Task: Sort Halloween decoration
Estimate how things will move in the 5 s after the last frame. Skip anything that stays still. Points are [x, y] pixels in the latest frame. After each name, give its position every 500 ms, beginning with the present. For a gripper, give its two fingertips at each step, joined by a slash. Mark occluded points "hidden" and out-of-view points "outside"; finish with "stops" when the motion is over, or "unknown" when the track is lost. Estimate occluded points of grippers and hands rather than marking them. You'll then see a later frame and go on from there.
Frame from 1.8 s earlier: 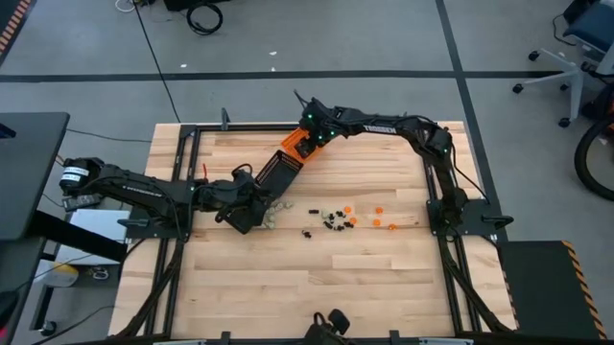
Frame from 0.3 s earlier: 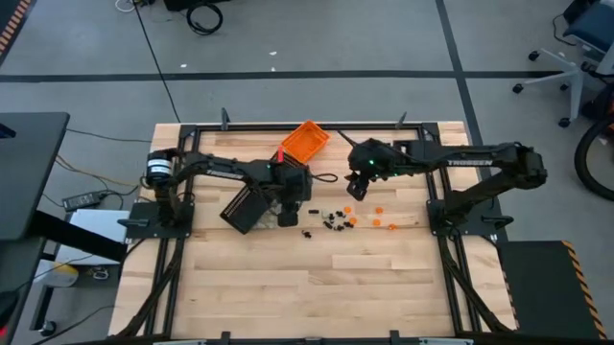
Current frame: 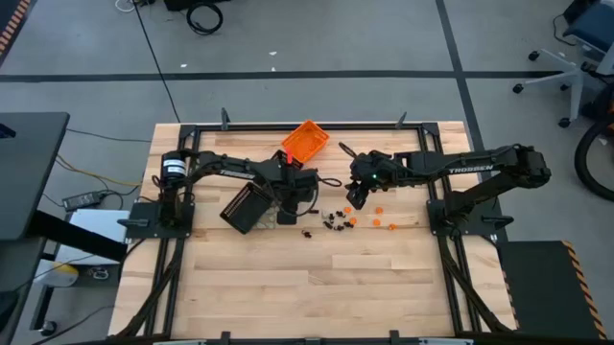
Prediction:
robot's left gripper: [295, 199]/[294, 207] [291, 202]/[290, 213] [291, 207]/[291, 211] [293, 209]/[293, 211] [291, 190]/[291, 192] [280, 174]/[281, 176] [294, 195]/[293, 197] [294, 198]/[292, 209] [294, 202]/[294, 212] [295, 205]/[294, 211] [293, 209]/[293, 209]

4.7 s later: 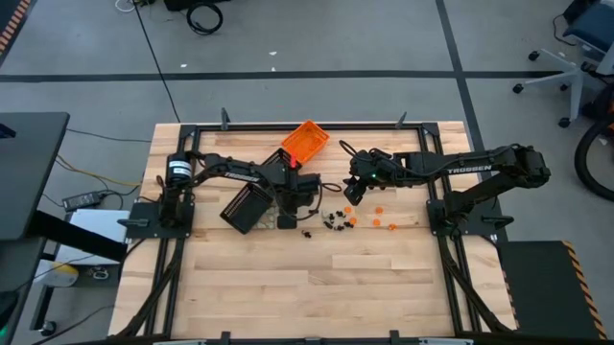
robot's left gripper: [293, 206]/[293, 211] [294, 210]/[294, 210] [292, 191]/[292, 192] [276, 171]/[277, 171] [273, 174]/[274, 179] [289, 200]/[289, 206] [288, 203]/[288, 213] [280, 205]/[279, 215] [279, 207]/[278, 213] [280, 212]/[280, 218] [297, 214]/[296, 224]

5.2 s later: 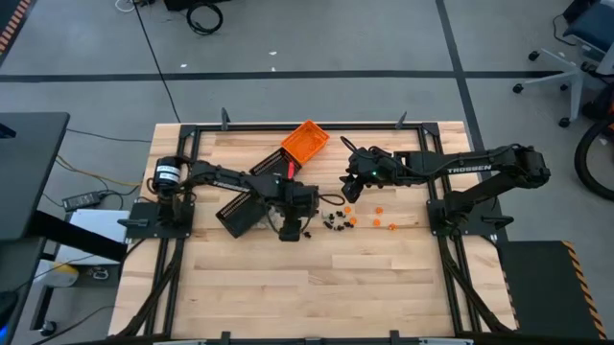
robot's left gripper: [301, 213]/[300, 224] [296, 216]/[294, 225] [297, 218]/[297, 220] [295, 219]/[295, 220] [295, 220]/[295, 220] [294, 214]/[294, 214] [285, 177]/[285, 177] [285, 174]/[285, 174] [297, 194]/[297, 199] [292, 206]/[290, 216] [285, 208]/[284, 218]

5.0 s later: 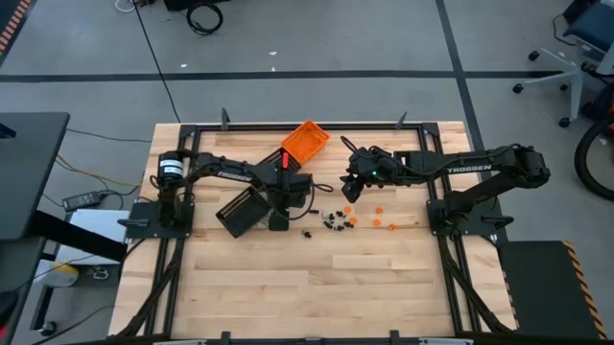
robot's left gripper: [285, 208]/[284, 218] [285, 211]/[285, 214] [286, 211]/[286, 213] [291, 200]/[291, 202] [283, 164]/[283, 166] [282, 171]/[284, 178] [282, 215]/[280, 224] [271, 216]/[267, 227] [274, 218]/[270, 228] [275, 219]/[273, 227] [272, 222]/[272, 223]

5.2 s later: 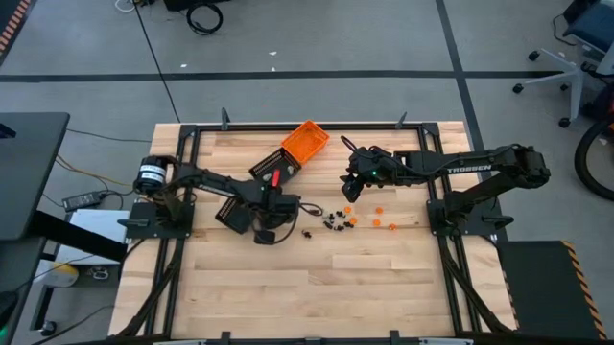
robot's left gripper: [275, 220]/[275, 221] [281, 207]/[281, 207] [283, 210]/[282, 219] [280, 214]/[279, 222] [280, 222]/[280, 222] [280, 218]/[280, 218] [279, 181]/[279, 182] [274, 171]/[275, 175] [284, 183]/[285, 190] [284, 200]/[283, 207] [281, 202]/[278, 212]

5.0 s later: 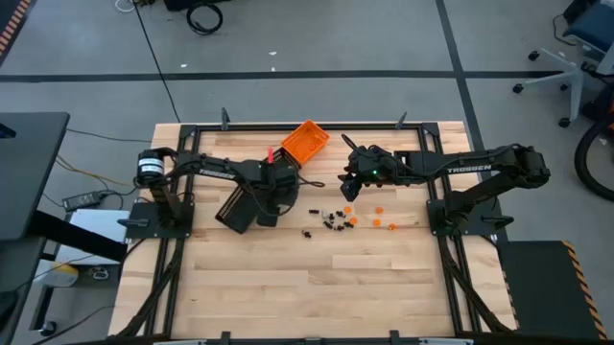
robot's left gripper: [282, 202]/[279, 212] [277, 205]/[275, 211] [280, 206]/[280, 208] [290, 190]/[290, 190] [279, 163]/[279, 164] [275, 168]/[276, 174] [307, 196]/[307, 202] [318, 209]/[318, 215] [316, 212]/[316, 215] [295, 216]/[295, 216] [255, 215]/[255, 215]
robot's right gripper: [339, 177]/[345, 169] [339, 177]/[345, 170] [339, 177]/[345, 169] [339, 177]/[345, 170] [339, 178]/[345, 171] [339, 176]/[345, 169] [339, 180]/[345, 173] [343, 185]/[349, 177] [344, 186]/[349, 179] [343, 186]/[348, 178] [339, 196]/[342, 187]

